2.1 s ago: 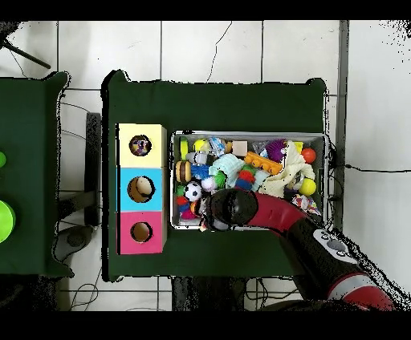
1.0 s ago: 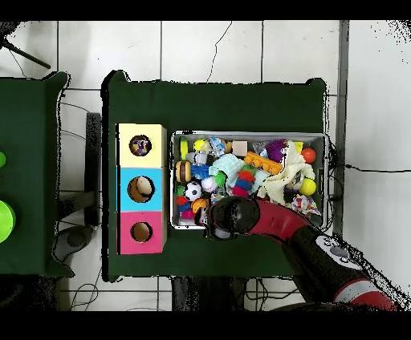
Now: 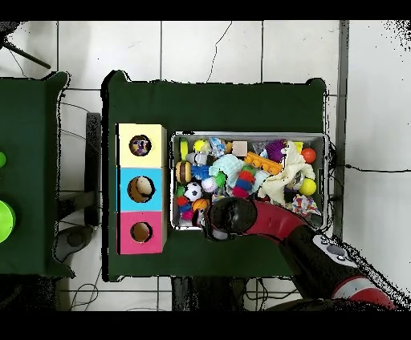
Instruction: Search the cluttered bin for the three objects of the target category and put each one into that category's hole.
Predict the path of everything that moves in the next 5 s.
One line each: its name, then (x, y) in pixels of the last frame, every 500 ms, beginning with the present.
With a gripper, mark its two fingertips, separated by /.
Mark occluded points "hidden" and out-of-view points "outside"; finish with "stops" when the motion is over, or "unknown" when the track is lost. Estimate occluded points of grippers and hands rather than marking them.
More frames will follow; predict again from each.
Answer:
yellow toy with white loop: hidden hidden hidden (211, 226) (212, 227) (211, 227) (210, 223) (211, 219) stops
gripper: (198, 220)/(204, 222) (196, 220)/(205, 221) (196, 222)/(207, 224) (201, 227)/(213, 229) (204, 228)/(215, 230) (200, 228)/(212, 229) (203, 222)/(215, 223) (213, 212)/(225, 214) (215, 208)/(226, 209) (212, 210)/(212, 210) (213, 209)/(213, 209)

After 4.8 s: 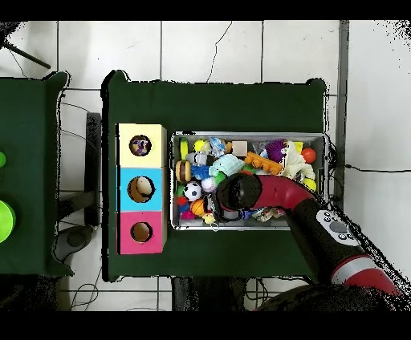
gripper: (213, 209)/(213, 209) (212, 209)/(212, 209) (211, 211)/(211, 211) (211, 207)/(211, 207) (214, 201)/(214, 201) (220, 198)/(220, 198) (218, 197)/(219, 197) (213, 192)/(224, 196) (216, 193)/(227, 196) (220, 194)/(231, 198) (216, 198)/(228, 201)

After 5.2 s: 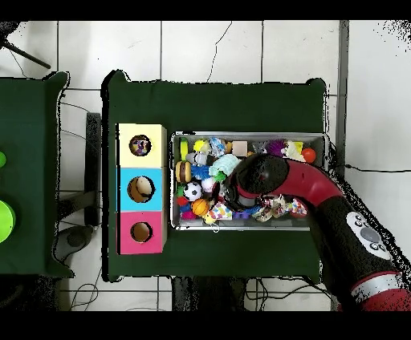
polka-dot wrapping paper: (225, 207) (225, 207) (224, 209) (225, 210) (226, 211) (226, 212) (224, 213) (224, 213) (225, 211) (222, 202) (213, 193)
gripper: (214, 200)/(226, 202) (210, 203)/(222, 205) (211, 206)/(223, 207) (216, 209)/(228, 210) (220, 214)/(232, 214) (219, 214)/(229, 215) (222, 216)/(222, 216) (221, 215)/(221, 215) (218, 213)/(218, 213) (216, 198)/(216, 198) (206, 185)/(206, 185)

